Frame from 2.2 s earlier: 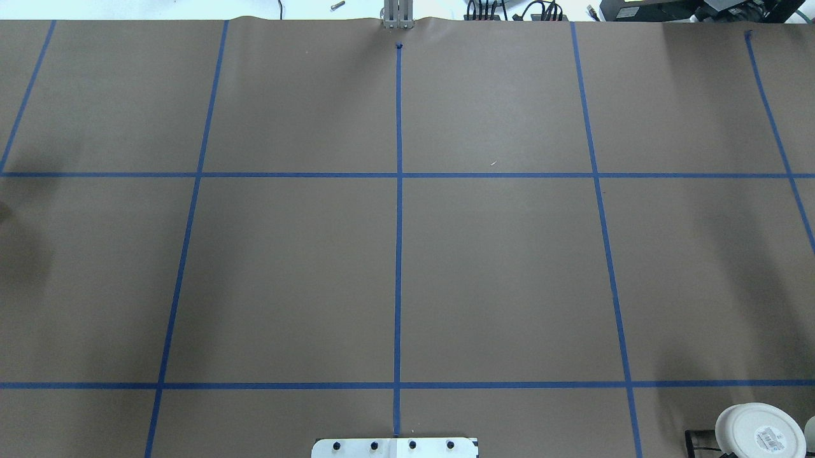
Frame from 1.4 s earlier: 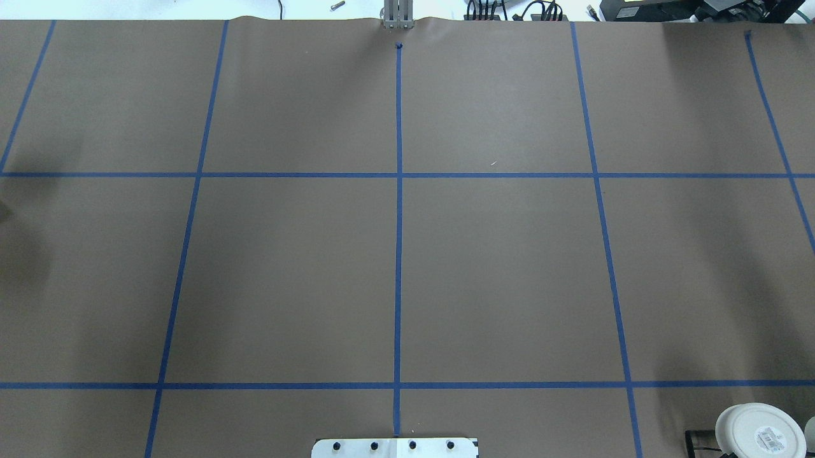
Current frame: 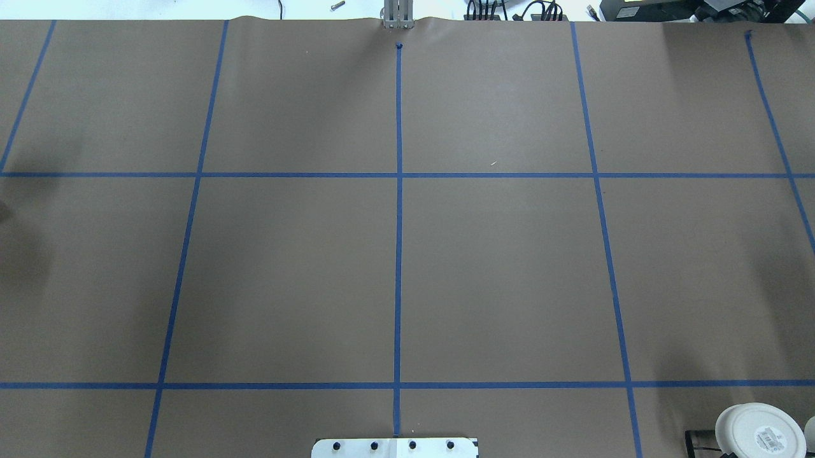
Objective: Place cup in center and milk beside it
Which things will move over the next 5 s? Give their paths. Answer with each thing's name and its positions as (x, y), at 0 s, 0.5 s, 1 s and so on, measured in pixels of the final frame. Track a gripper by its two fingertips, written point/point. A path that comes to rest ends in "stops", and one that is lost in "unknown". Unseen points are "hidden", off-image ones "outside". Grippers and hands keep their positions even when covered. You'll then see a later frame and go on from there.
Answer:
white mug: hidden hidden hidden hidden hidden (777, 117) (682, 131) (528, 167) (436, 239) hidden hidden
robot's right gripper: outside outside outside outside outside outside (675, 106)/(677, 106) (502, 160)/(505, 159) (411, 231)/(413, 232) (372, 250)/(374, 250) (367, 250)/(369, 251)

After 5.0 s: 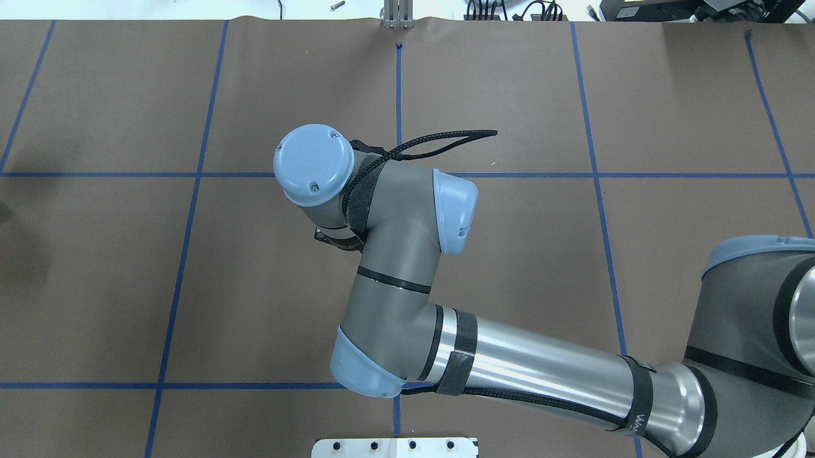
robot's right gripper: (367, 250)/(369, 251) (364, 251)/(367, 251) (365, 251)/(373, 252) (354, 222)/(398, 225) (408, 128)/(463, 128) (613, 87)/(664, 74) outside outside stops

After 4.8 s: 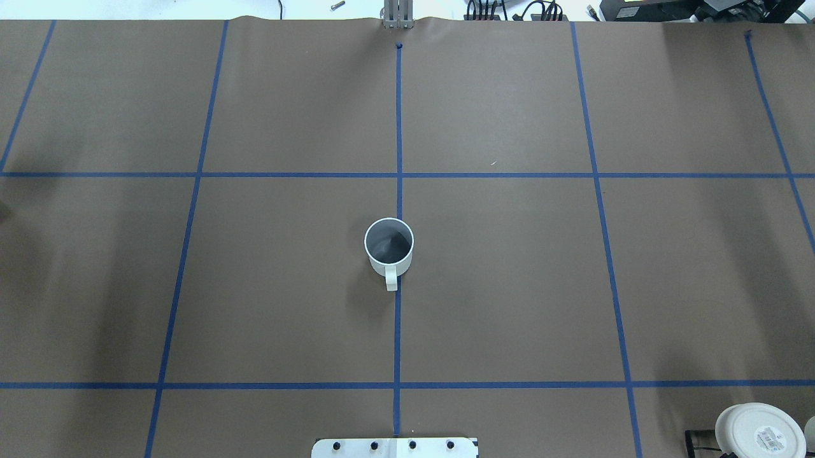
blue and white milk carton: hidden hidden hidden hidden hidden hidden (3, 190) (12, 175) (126, 172) (264, 214) (296, 225)
robot's left gripper: outside outside outside outside outside outside outside outside (110, 155)/(141, 150) (237, 191)/(268, 187) (279, 209)/(309, 206)

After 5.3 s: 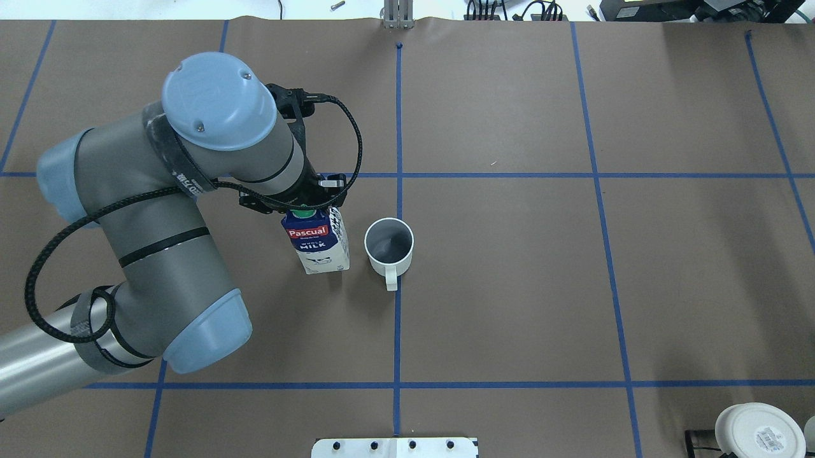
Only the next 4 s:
robot's left gripper: (295, 213)/(324, 211) (305, 213)/(334, 211) (291, 211)/(346, 207) (270, 190)/(329, 186) (137, 139)/(194, 150) outside outside outside outside

